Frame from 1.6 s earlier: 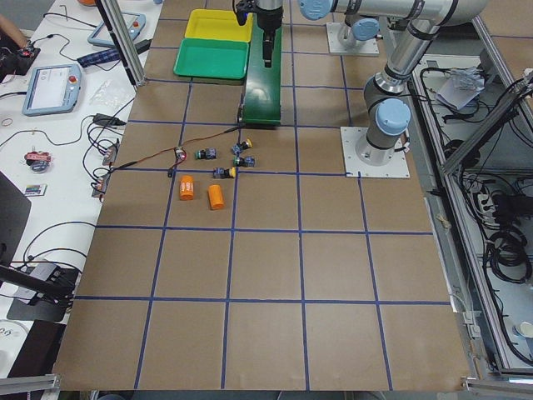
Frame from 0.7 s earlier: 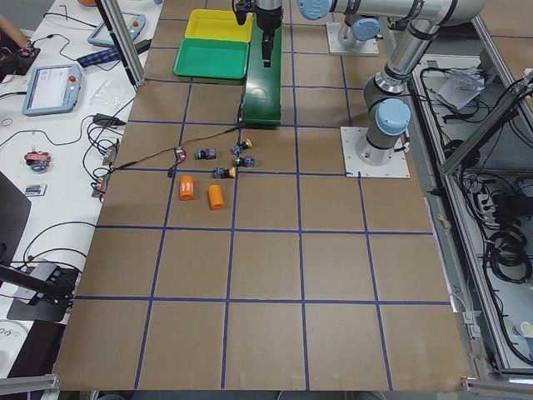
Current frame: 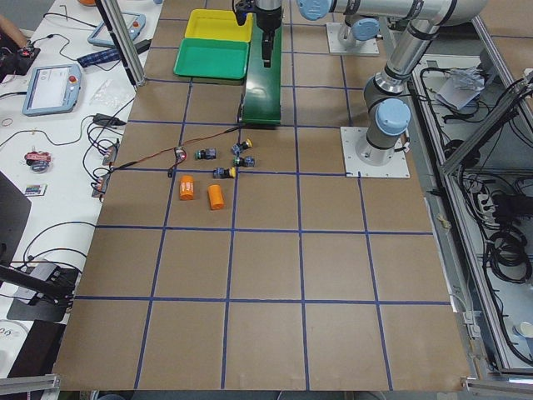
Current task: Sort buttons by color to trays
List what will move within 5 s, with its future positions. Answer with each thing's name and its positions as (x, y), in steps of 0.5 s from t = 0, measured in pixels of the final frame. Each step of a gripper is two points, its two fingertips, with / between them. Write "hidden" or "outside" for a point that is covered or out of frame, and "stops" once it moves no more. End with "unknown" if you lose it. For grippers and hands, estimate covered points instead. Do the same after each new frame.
robot's left gripper: (268, 68)/(270, 52) (268, 68)/(270, 52) (268, 68)/(271, 52) (268, 81)/(268, 63) (246, 114)/(245, 95) (218, 152)/(217, 132) (196, 179)/(198, 159) (188, 188)/(191, 169) (186, 192)/(189, 172) stops

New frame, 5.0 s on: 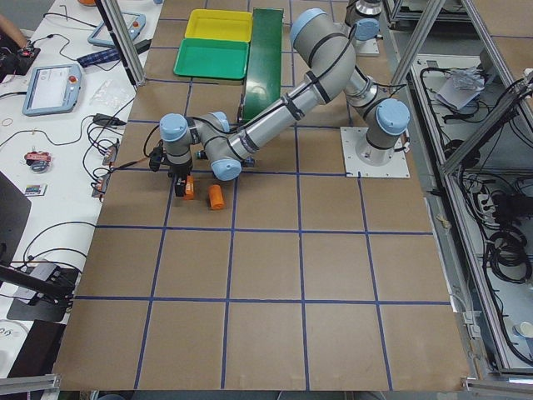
orange cylinder with white print: (187, 188) (186, 188) (185, 189) (184, 189) (183, 186) (188, 171) (202, 141) (223, 125) (243, 110) (252, 105) (255, 105)
robot's left gripper: (184, 195)/(188, 176) (185, 197)/(189, 178) (184, 197)/(188, 178) (184, 199)/(188, 180) (184, 199)/(188, 181) (185, 186)/(189, 168) (209, 141)/(212, 124) (235, 114)/(238, 98) (251, 112)/(253, 97) (256, 113)/(257, 98) (257, 111)/(258, 94)

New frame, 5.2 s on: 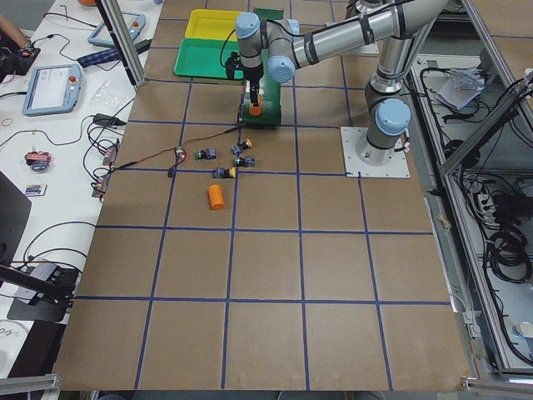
orange cylinder with white print: (256, 105) (256, 101) (257, 97) (257, 93) (258, 90) (258, 87) (259, 83) (261, 81) (263, 78) hidden hidden
plain orange cylinder: (216, 197) (216, 197) (216, 197) (216, 197) (216, 197) (216, 197) (216, 197) (216, 197) (216, 197) (222, 169) (231, 126)
robot's left gripper: (256, 106)/(257, 90) (246, 104)/(246, 86) (225, 151)/(224, 131) (212, 182)/(211, 162) (212, 201)/(212, 181) (213, 205)/(212, 185) (213, 206)/(213, 185) (214, 206)/(213, 186) (214, 207)/(214, 188) (211, 191)/(211, 172) (223, 133)/(226, 115)

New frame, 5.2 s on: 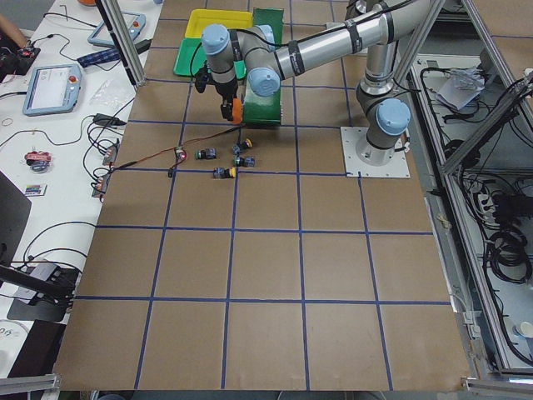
orange cylinder with white print: hidden hidden (265, 64) (265, 62) (266, 59) hidden hidden hidden hidden (266, 46) (266, 44)
plain orange cylinder: (235, 111) (244, 108) (254, 104) (258, 103) (259, 103) (260, 101) (261, 98) (261, 94) (261, 91) (261, 88) (262, 85)
yellow push button: (224, 173) (224, 173) (224, 173) (224, 173) (224, 173) (224, 173) (224, 173) (224, 173) (224, 173) (224, 173) (228, 159)
robot's left gripper: (231, 120)/(234, 102) (246, 108)/(250, 92) (252, 111)/(255, 95) (255, 112)/(258, 96) (257, 110)/(260, 93) (248, 100)/(251, 83) (230, 130)/(231, 112) (217, 170)/(220, 150) (217, 179)/(220, 160) (221, 183)/(223, 165) (222, 178)/(222, 171)

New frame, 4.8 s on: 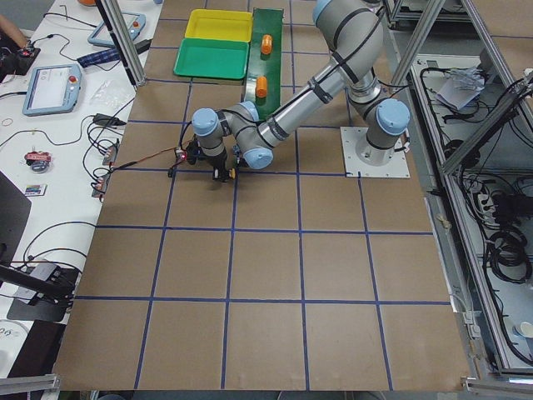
orange cylinder with white print: (266, 44) hidden hidden hidden hidden (267, 30) (267, 29) (267, 26) (267, 24) (268, 22) (268, 19)
plain orange cylinder: (261, 86) (262, 83) (262, 81) (262, 78) (263, 74) (263, 71) (263, 68) (264, 65) (264, 63) (264, 60) (265, 57)
yellow push button: (224, 173) (232, 144) (240, 115) (247, 98) (251, 101) (255, 103) hidden hidden hidden hidden hidden
robot's left gripper: (222, 182)/(224, 169) (221, 168)/(222, 161) (231, 117)/(232, 111) (250, 104)/(251, 98) (252, 110)/(253, 104) (256, 114)/(259, 101) (243, 110)/(247, 93) (235, 144)/(238, 125) (235, 164)/(239, 145) (240, 172)/(243, 153) (245, 168)/(246, 160)

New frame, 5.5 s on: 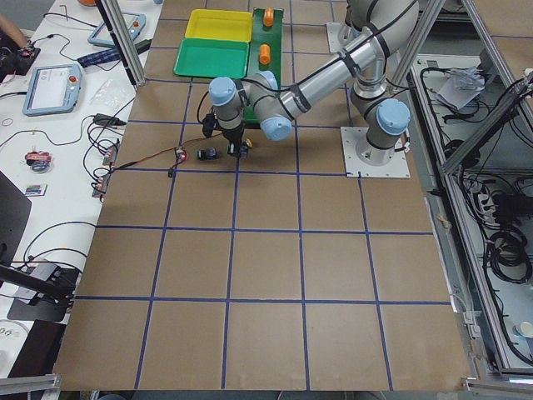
orange cylinder with white print: (268, 17) (268, 14) (268, 12) (269, 9) (269, 7) (269, 5) stops
plain orange cylinder: (265, 54) hidden hidden hidden hidden hidden (266, 38) (266, 35) (266, 33) (266, 31) (266, 28)
green push button: (238, 152) (247, 123) (255, 103) (256, 107) (258, 106) (258, 103) (259, 101) hidden hidden hidden hidden
robot's left gripper: (239, 156)/(240, 149) (246, 114)/(246, 107) (258, 110)/(258, 104) (259, 113)/(260, 107) (258, 114)/(260, 100) (246, 111)/(249, 95) (239, 139)/(239, 122) (236, 154)/(233, 136) (238, 157)/(234, 139) (240, 155)/(237, 144) (234, 145)/(233, 136)

